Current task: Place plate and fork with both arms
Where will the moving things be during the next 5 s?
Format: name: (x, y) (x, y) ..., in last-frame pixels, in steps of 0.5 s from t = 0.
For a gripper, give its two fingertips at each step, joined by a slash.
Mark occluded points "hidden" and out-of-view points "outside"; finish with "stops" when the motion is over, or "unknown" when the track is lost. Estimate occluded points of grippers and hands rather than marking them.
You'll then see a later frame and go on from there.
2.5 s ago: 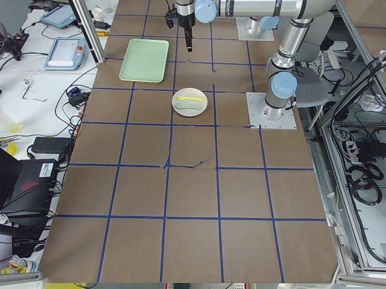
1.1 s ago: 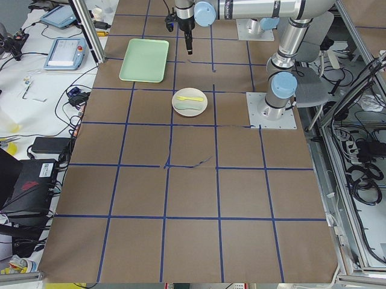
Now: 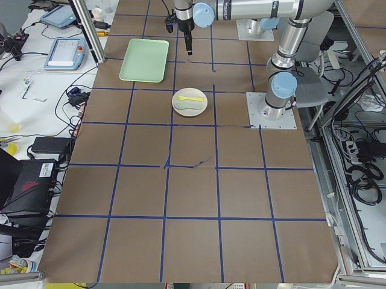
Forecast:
white round plate: (189, 102) (189, 102) (189, 102) (189, 102) (189, 102) (189, 102) (188, 102) (184, 100) (181, 97) (166, 79) (153, 63)
pale green spoon: (188, 107) (188, 107) (188, 107) (188, 107) (188, 107) (188, 107) (187, 106) (184, 104) (180, 102) hidden hidden
robot's left gripper: (190, 55)/(189, 44) (189, 67)/(187, 56) (188, 98)/(187, 86) (191, 115)/(190, 103) (193, 121)/(192, 109) (193, 121)/(192, 110) (191, 117)/(191, 115) (187, 115)/(187, 114) (185, 111)/(185, 111) (167, 87)/(167, 87) (153, 74)/(153, 73)

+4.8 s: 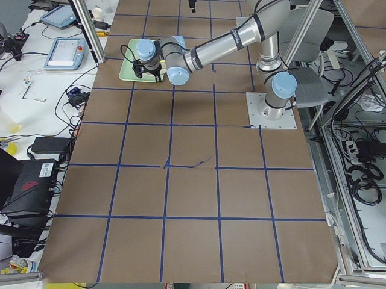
white round plate: (154, 65) (152, 61) (150, 57) stops
robot's left gripper: (158, 77)/(158, 76) (149, 71)/(149, 70) (150, 69)/(150, 69) (151, 70)/(151, 69) (149, 72)/(148, 64) (155, 77)/(155, 65) (168, 66)/(170, 54) (178, 62)/(180, 50) (180, 62)/(182, 51) stops
robot's right gripper: (193, 13)/(194, 3) (193, 13)/(194, 3) (193, 13)/(194, 4) (193, 13)/(194, 4) (191, 12)/(192, 3) (180, 14)/(181, 5) (163, 22)/(166, 14) (155, 40)/(157, 32) (150, 50)/(153, 43) (150, 55)/(153, 50) (152, 59)/(154, 54)

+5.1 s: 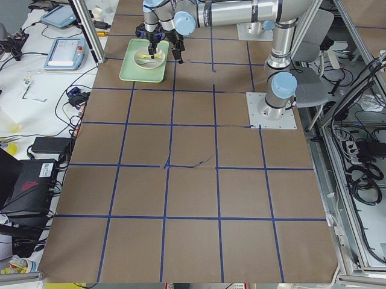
yellow fork: (149, 56) (149, 54) (148, 52) (148, 47) (148, 40) (149, 40) (150, 43) stops
robot's left gripper: (182, 64)/(183, 52) (182, 64)/(183, 52) (182, 64)/(183, 52) (181, 64)/(183, 52) (181, 64)/(183, 52) (181, 64)/(183, 52) (181, 64)/(183, 52) (181, 64)/(183, 52) (181, 64)/(183, 52) (181, 63)/(182, 51) (181, 54)/(181, 43)
robot's right gripper: (152, 60)/(154, 55) (153, 61)/(155, 57) (154, 59)/(154, 58) (151, 52)/(152, 51) (151, 44)/(151, 43) (154, 44)/(154, 43) (154, 47)/(154, 46) (156, 47)/(157, 43) (157, 35)/(158, 28) (166, 22)/(167, 13) (178, 8)/outside

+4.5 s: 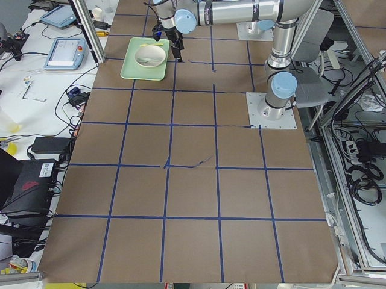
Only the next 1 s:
robot's left gripper: (181, 63)/(182, 51) (181, 53)/(180, 42) (177, 52)/(177, 41)
robot's right gripper: (166, 21)/(167, 12) (178, 7)/outside (184, 3)/outside

